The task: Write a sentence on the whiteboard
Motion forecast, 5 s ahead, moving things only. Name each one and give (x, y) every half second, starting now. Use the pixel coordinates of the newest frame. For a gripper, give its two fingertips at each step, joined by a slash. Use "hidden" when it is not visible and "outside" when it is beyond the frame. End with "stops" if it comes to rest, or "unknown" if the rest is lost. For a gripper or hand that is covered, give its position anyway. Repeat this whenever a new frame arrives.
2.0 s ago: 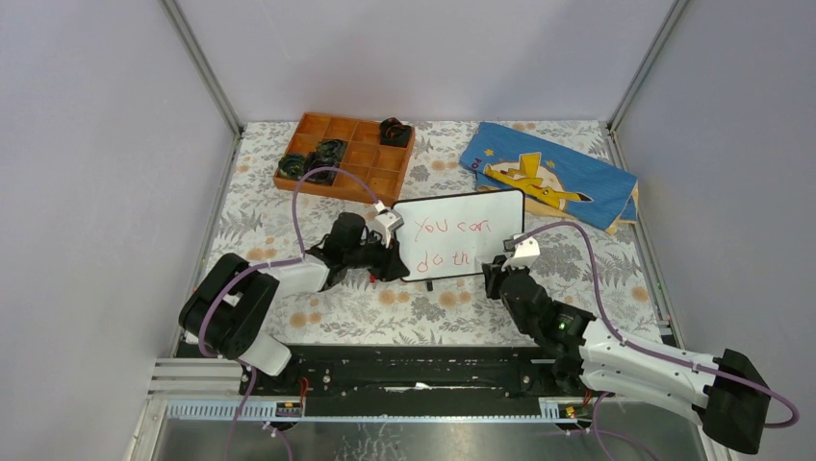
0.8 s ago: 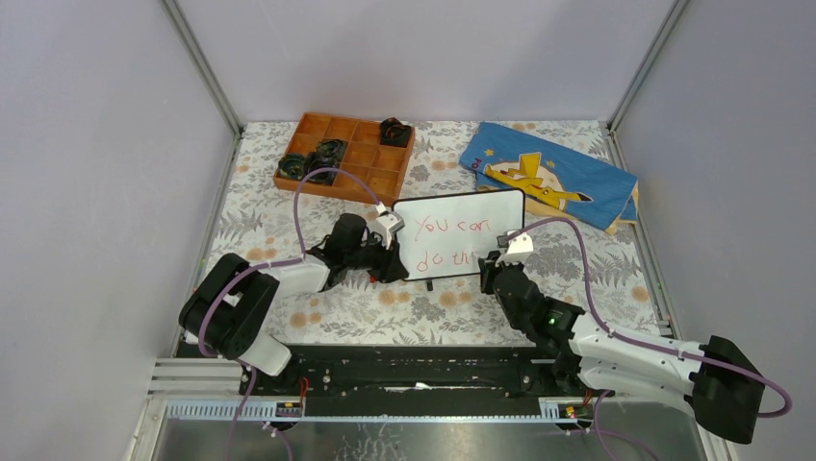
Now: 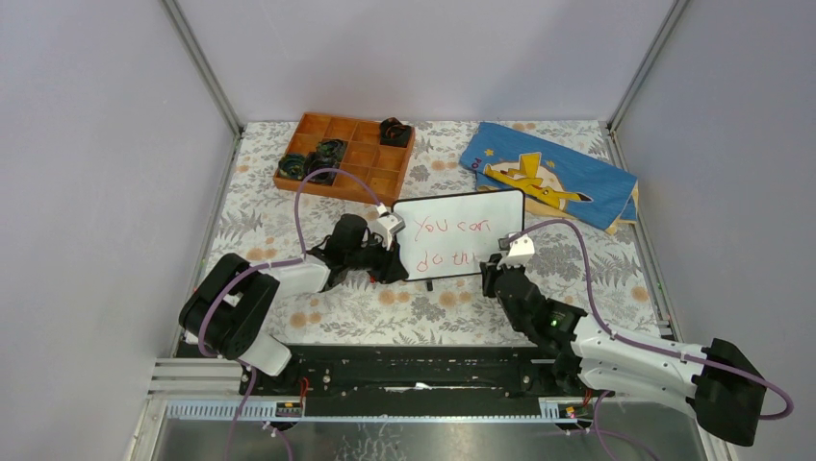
robot's right gripper: (484, 263)/(486, 263) (485, 267)/(487, 266) (496, 246)/(498, 246) (496, 250)/(499, 250) (492, 257)/(495, 256) (495, 256)/(497, 256) (493, 255)/(496, 255) (488, 256)/(491, 256) (487, 260)/(490, 260) (495, 265)/(497, 265) (493, 269)/(495, 269)

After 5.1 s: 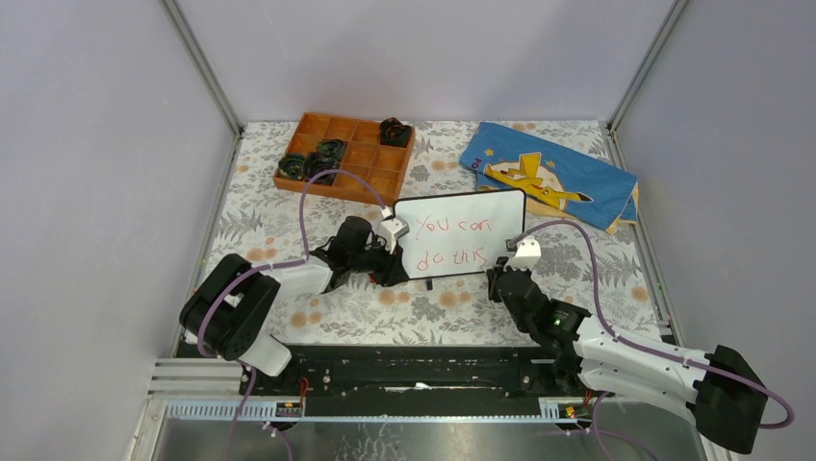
white marker pen: (488, 269) (483, 271) (492, 269) (500, 268) stops
robot's left gripper: (406, 274)/(410, 278) (405, 276)/(409, 280) (405, 275)/(409, 280) (399, 263)/(407, 270) (386, 259)/(400, 269) (369, 243)/(388, 252) (365, 238)/(386, 246) (371, 244)/(391, 253) (382, 248)/(399, 257) (395, 250)/(406, 258) (402, 251)/(409, 256)
robot's right gripper: (490, 270)/(493, 270) (483, 271)/(486, 271) (491, 268)/(494, 268) (502, 266)/(504, 266) stops

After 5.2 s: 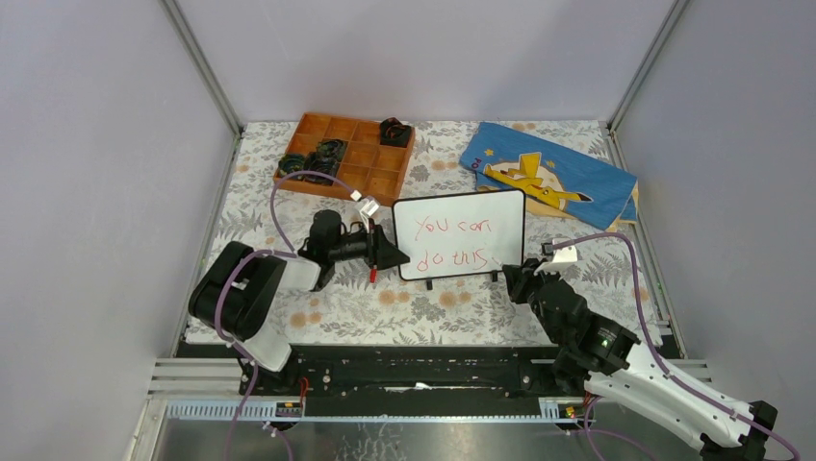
robot's left gripper: (405, 252)/(410, 256) (406, 253)/(407, 254) (405, 253)/(405, 253) (404, 253)/(405, 253) (404, 253)/(405, 254) (404, 253)/(404, 254) (404, 253)/(405, 254) (404, 253)/(405, 254) (404, 253)/(405, 254) (395, 251)/(405, 259) (370, 239)/(392, 248)

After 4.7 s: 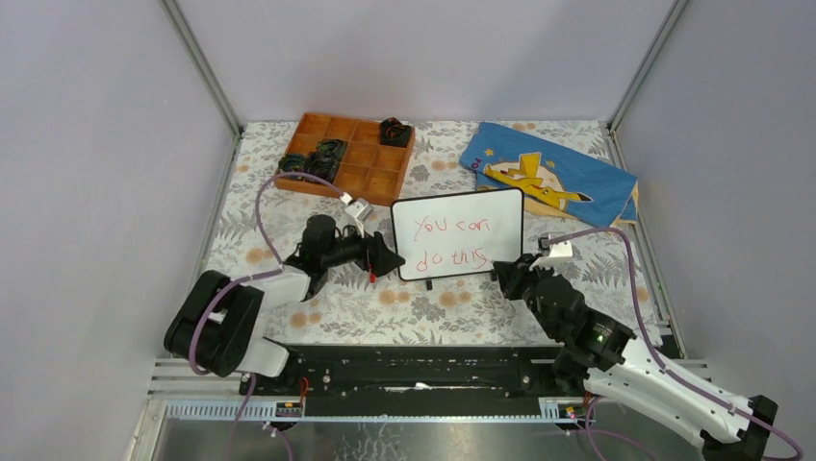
white marker pen: (497, 265) (493, 267) (488, 273) (485, 273) (487, 273) (487, 273) (488, 273) (490, 270) (487, 263) (446, 244) (415, 244)
red marker cap: (374, 275) (374, 275) (374, 275) (374, 275) (372, 275) (369, 274) (365, 273) (363, 271) (358, 252) (351, 219) (348, 200)
robot's left gripper: (388, 246)/(405, 258) (341, 230)/(368, 226) (334, 256)/(361, 243) (356, 266)/(383, 264) (359, 272)/(374, 272) (362, 269)/(374, 270) (364, 270)/(370, 271) (365, 270)/(368, 271) (358, 244)/(360, 244) (351, 197)/(353, 197) (349, 191)/(350, 191)
robot's right gripper: (497, 262)/(499, 262) (493, 261)/(495, 261) (487, 270)/(489, 269) (483, 270)/(486, 269) (485, 269)/(487, 268) (485, 269)/(487, 269) (485, 269)/(487, 268) (488, 267)/(490, 266) (490, 260)/(492, 259) (450, 224)/(452, 222) (409, 241)/(411, 239)

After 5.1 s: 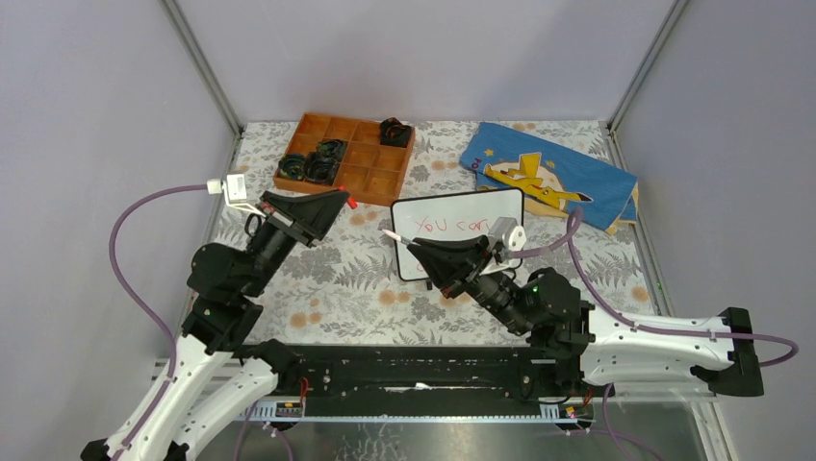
white marker pen: (412, 246) (410, 247) (396, 255) (389, 249) (384, 245) (379, 240) (375, 237) stops
robot's left gripper: (349, 192)/(350, 192) (356, 195)/(356, 195) (340, 186)/(339, 187) (335, 186)/(334, 187) (337, 191)/(335, 191) (338, 196)/(336, 196) (339, 198)/(338, 198) (342, 199)/(340, 200) (344, 201)/(342, 202) (345, 203)/(344, 203) (350, 196)/(349, 196)
robot's right gripper: (411, 242)/(413, 240) (417, 239)/(419, 237) (391, 270)/(393, 267) (393, 249)/(395, 246) (386, 246)/(389, 243) (383, 241)/(386, 238) (382, 240)/(385, 238) (382, 240)/(385, 237) (381, 240)/(384, 237) (375, 237)/(378, 234) (372, 231)/(376, 228)

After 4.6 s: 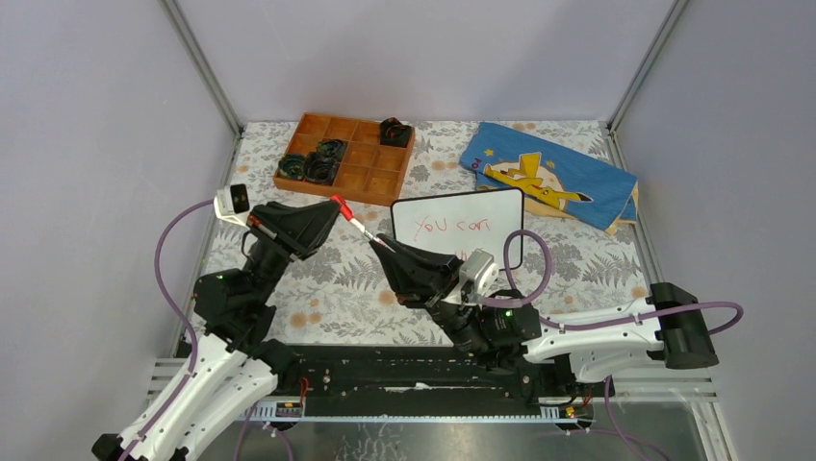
white marker pen: (371, 236) (376, 232) (377, 227) (379, 223) (385, 214) (384, 210) (383, 214) (380, 220) (366, 217) (372, 234) (374, 239)
red marker cap: (343, 208) (349, 199) (353, 191) (355, 190) (363, 182) (363, 178) (360, 182) (353, 186) (336, 181) (356, 200) (361, 207)
robot's left gripper: (345, 202)/(344, 203) (352, 193)/(351, 194) (355, 184)/(354, 184) (357, 184)/(355, 185) (368, 178)/(366, 179) (375, 180)/(374, 181) (373, 183)/(372, 184) (361, 188)/(360, 188) (340, 179)/(340, 179) (366, 202)/(367, 203) (372, 216)/(373, 218)
robot's right gripper: (375, 237)/(377, 234) (372, 228)/(375, 226) (370, 218)/(374, 216) (375, 215)/(378, 212) (380, 209)/(383, 207) (380, 203)/(383, 201) (381, 206)/(384, 204) (367, 225)/(387, 207) (380, 252)/(402, 218) (363, 272)/(386, 238) (368, 254)/(377, 241)

